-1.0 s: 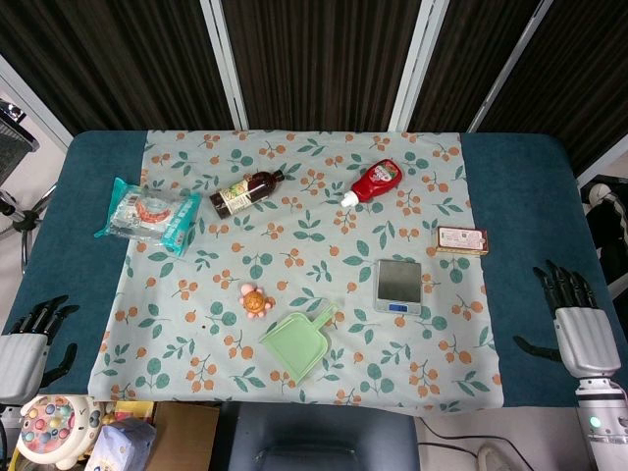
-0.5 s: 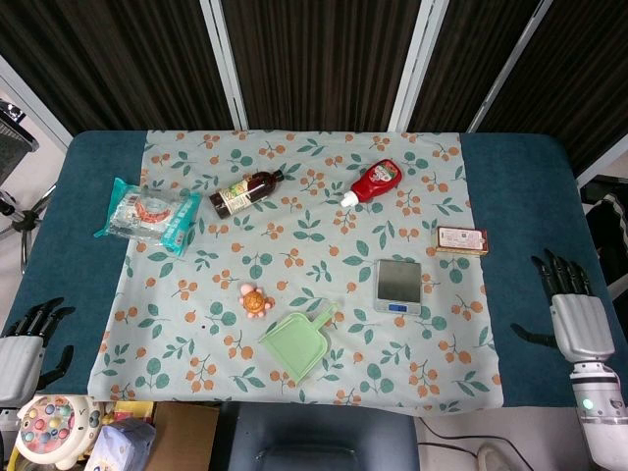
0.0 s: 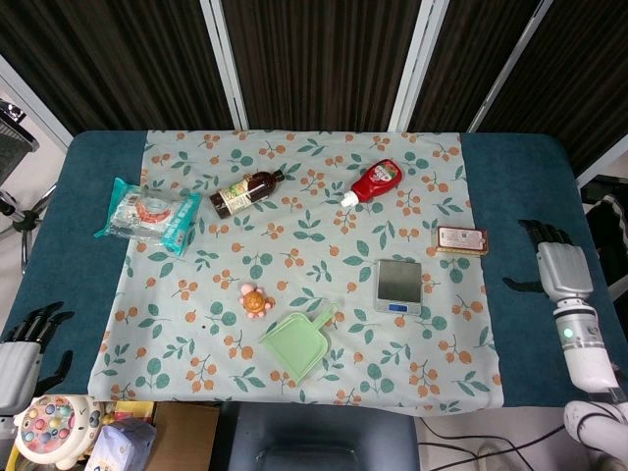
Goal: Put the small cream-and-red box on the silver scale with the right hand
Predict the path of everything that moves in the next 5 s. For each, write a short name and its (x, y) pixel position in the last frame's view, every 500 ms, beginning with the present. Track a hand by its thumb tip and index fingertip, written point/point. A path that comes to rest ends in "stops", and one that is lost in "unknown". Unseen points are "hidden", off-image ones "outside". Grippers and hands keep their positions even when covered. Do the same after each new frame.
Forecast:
small cream-and-red box: (462, 240) (462, 240) (462, 240) (462, 240) (461, 242) (456, 242) (431, 242) (395, 276) (408, 283) (415, 288) (417, 288)
right robot hand: (503, 279)/(519, 221) (483, 258)/(494, 210) (470, 258)/(484, 214) (462, 257)/(471, 229) (459, 258)/(470, 234) (455, 257)/(467, 235) (434, 256)/(451, 244) (402, 289)/(418, 275) (413, 296)/(427, 281) (424, 305)/(424, 265) (450, 312)/(448, 253)

